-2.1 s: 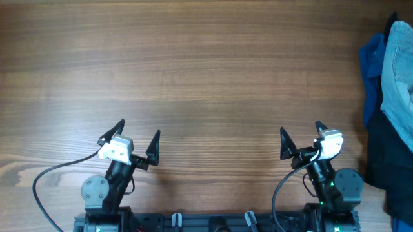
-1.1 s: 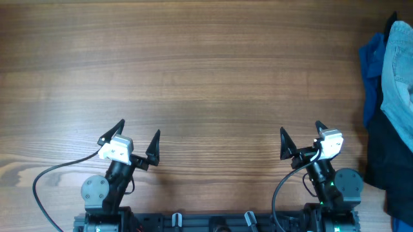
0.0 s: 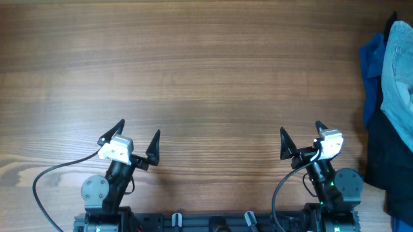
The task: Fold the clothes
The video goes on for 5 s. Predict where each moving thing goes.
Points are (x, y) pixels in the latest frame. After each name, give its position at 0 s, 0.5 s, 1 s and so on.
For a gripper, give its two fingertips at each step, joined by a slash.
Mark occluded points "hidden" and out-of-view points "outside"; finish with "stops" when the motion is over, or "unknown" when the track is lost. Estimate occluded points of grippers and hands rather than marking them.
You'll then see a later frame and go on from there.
robot's left gripper: (123, 120)/(157, 130) (123, 120)/(157, 130) (123, 120)/(157, 130) (123, 120)/(157, 130) (123, 120)/(157, 130) (123, 120)/(157, 130) (123, 120)/(157, 130) (123, 120)/(157, 130) (120, 116)/(153, 123) (109, 61)/(144, 52) (115, 63)/(148, 54)
robot's right gripper: (283, 129)/(315, 123) (283, 129)/(315, 123) (283, 129)/(315, 123) (283, 129)/(315, 123) (283, 129)/(315, 123) (283, 129)/(315, 123) (283, 129)/(315, 123) (284, 127)/(312, 125) (281, 120)/(309, 115) (309, 32)/(344, 40) (386, 33)/(407, 49)

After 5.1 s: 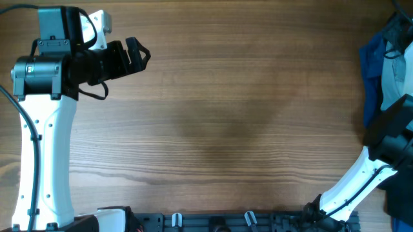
light blue denim shorts: (403, 85) (370, 70) (337, 55) (295, 68) (252, 88) (225, 100) (224, 100) (225, 99) (227, 97) (232, 96) (220, 96)
robot's left gripper: (115, 63)/(148, 54) (115, 64)/(148, 54) (79, 60)/(112, 48) (45, 95)/(87, 80) (91, 87)/(113, 78) (114, 96)/(139, 87) (115, 101)/(141, 91) (113, 100)/(142, 90) (135, 125)/(159, 112) (160, 104)/(165, 101) (114, 100)/(115, 100)
robot's right gripper: (392, 30)/(412, 46) (402, 43)/(402, 44) (327, 3)/(328, 3) (173, 79)/(190, 70) (286, 45)/(313, 53) (295, 76)/(319, 84) (298, 85)/(304, 87) (306, 71)/(306, 71) (301, 69)/(320, 76) (301, 70)/(320, 77) (301, 72)/(319, 80)

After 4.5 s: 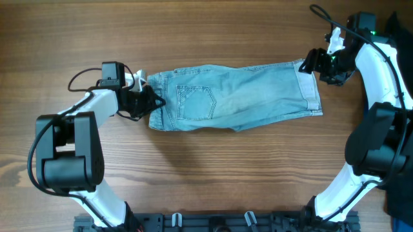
light blue denim shorts: (232, 96) (219, 97) (206, 97) (201, 97) (204, 96) (204, 95) (207, 95) (210, 95) (141, 87) (87, 82) (86, 82)
robot's left gripper: (162, 104)/(164, 102) (110, 98)/(111, 97) (186, 77)/(187, 77) (216, 91)/(244, 87) (229, 77)/(233, 77) (257, 115)/(259, 116) (152, 95)/(179, 84) (180, 102)/(180, 102) (92, 92)/(92, 91) (77, 130)/(83, 106) (79, 84)/(113, 78)
robot's right gripper: (301, 70)/(320, 78) (301, 72)/(319, 80) (301, 73)/(319, 81) (301, 73)/(319, 82) (301, 74)/(319, 82) (301, 74)/(319, 82) (301, 74)/(319, 82) (301, 74)/(319, 82) (300, 76)/(319, 85) (300, 75)/(319, 83) (286, 53)/(302, 58)

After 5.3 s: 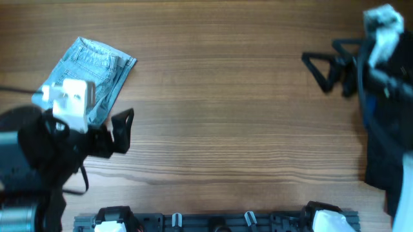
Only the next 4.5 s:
robot's left gripper: (87, 102)/(131, 109) (81, 108)/(127, 115) (81, 109)/(127, 115) (81, 109)/(127, 115) (81, 109)/(127, 115) (81, 109)/(127, 115) (122, 113)/(156, 126) (124, 121)/(158, 132) stops
robot's right gripper: (305, 56)/(333, 44) (316, 81)/(347, 80) (344, 99)/(387, 104) (294, 127)/(326, 127) (284, 125)/(315, 119) stops

